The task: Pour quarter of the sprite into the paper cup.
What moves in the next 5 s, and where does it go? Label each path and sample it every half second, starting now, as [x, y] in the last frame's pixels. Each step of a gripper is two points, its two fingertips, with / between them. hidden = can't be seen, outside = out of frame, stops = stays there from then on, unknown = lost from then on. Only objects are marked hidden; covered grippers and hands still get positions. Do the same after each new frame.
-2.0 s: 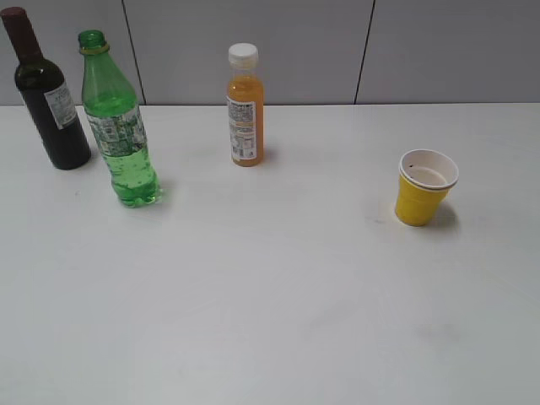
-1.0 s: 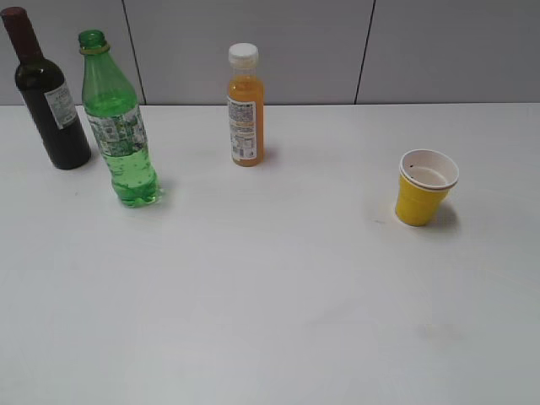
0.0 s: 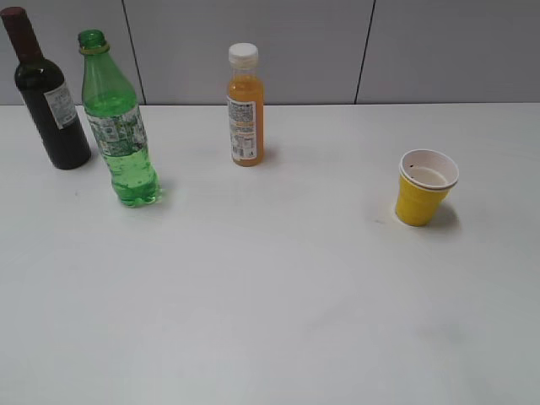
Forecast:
robot's right gripper: outside outside [504, 174]/outside [472, 193]/[531, 184] [444, 190]/[502, 183] [424, 211]/[477, 203] [408, 217]/[456, 210] [402, 212]/[449, 208] [392, 209]/[436, 205] [387, 202]/[429, 199] [393, 201]/[425, 198]

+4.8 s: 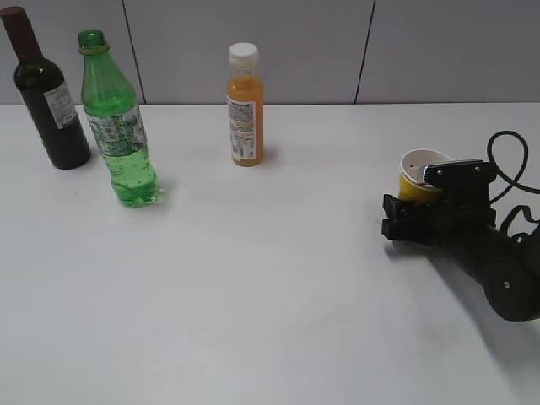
yellow paper cup: [424, 186] [406, 177] [388, 168] [339, 186] [277, 209] [237, 229] [235, 238] [238, 237] stops
robot's right gripper: [391, 201]/[427, 198] [394, 199]/[424, 197] [364, 179]/[391, 169] [301, 215]/[318, 190] [245, 256]/[252, 227] [212, 268]/[219, 239] [214, 275]/[221, 247] [221, 274]/[231, 236] [265, 284]/[276, 247] [328, 209]/[354, 184] [403, 178]/[443, 166]

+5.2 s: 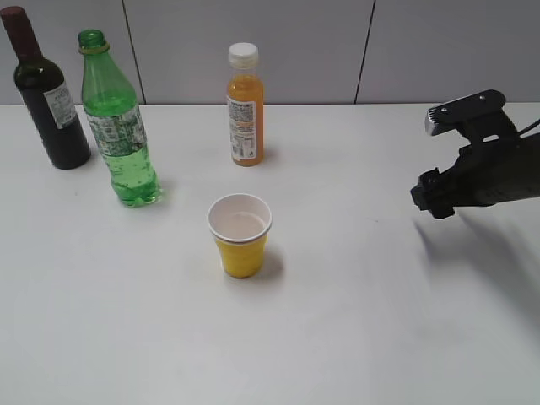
robot's right gripper: [426, 192]/[468, 178] [498, 205]/outside outside outside outside outside outside stops

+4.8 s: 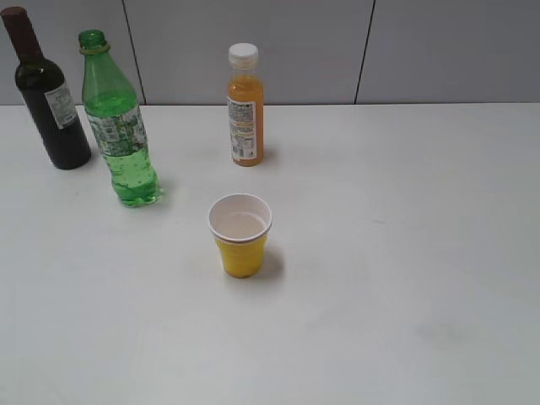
robot's left gripper: outside outside outside outside outside [13, 125]/[73, 131] [44, 141]/[100, 146] [59, 141]/[111, 143] [81, 134]/[130, 135] [92, 128]/[138, 128] [96, 129]/[138, 128]

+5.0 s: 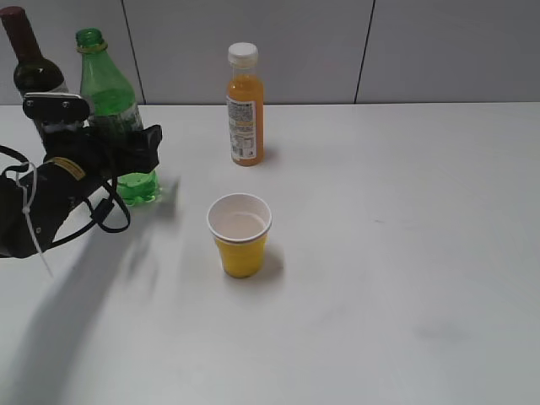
green Sprite bottle: [116, 123] [114, 121] [94, 129] [90, 140] [106, 143] [111, 152] [115, 189] [113, 195] [116, 197] [120, 193] [120, 192]
robot's left gripper: [96, 129]/[138, 128] [100, 128]/[132, 128] [74, 139]/[109, 138] [59, 151]/[102, 156] [69, 151]/[112, 167] [64, 144]/[100, 172] [71, 173]/[98, 204] [74, 175]/[97, 207] [79, 172]/[100, 205] [82, 162]/[104, 194] [84, 167]/[103, 200]

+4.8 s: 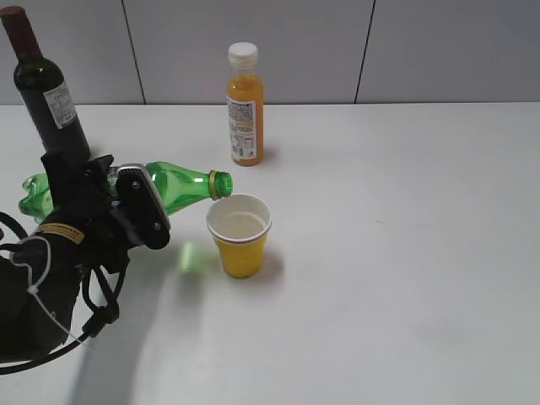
green Sprite bottle: [121, 192] [119, 192] [116, 193] [116, 194] [116, 195] [117, 195] [117, 188] [90, 152] [69, 116] [81, 100] [102, 95]
robot's left gripper: [84, 167]/[103, 200] [85, 167]/[102, 200] [80, 168]/[96, 202] [82, 168]/[96, 202] [82, 168]/[96, 202] [82, 168]/[96, 202] [88, 166]/[105, 199] [67, 151]/[102, 176] [25, 125]/[70, 130] [57, 114]/[96, 116] [84, 100]/[120, 102]

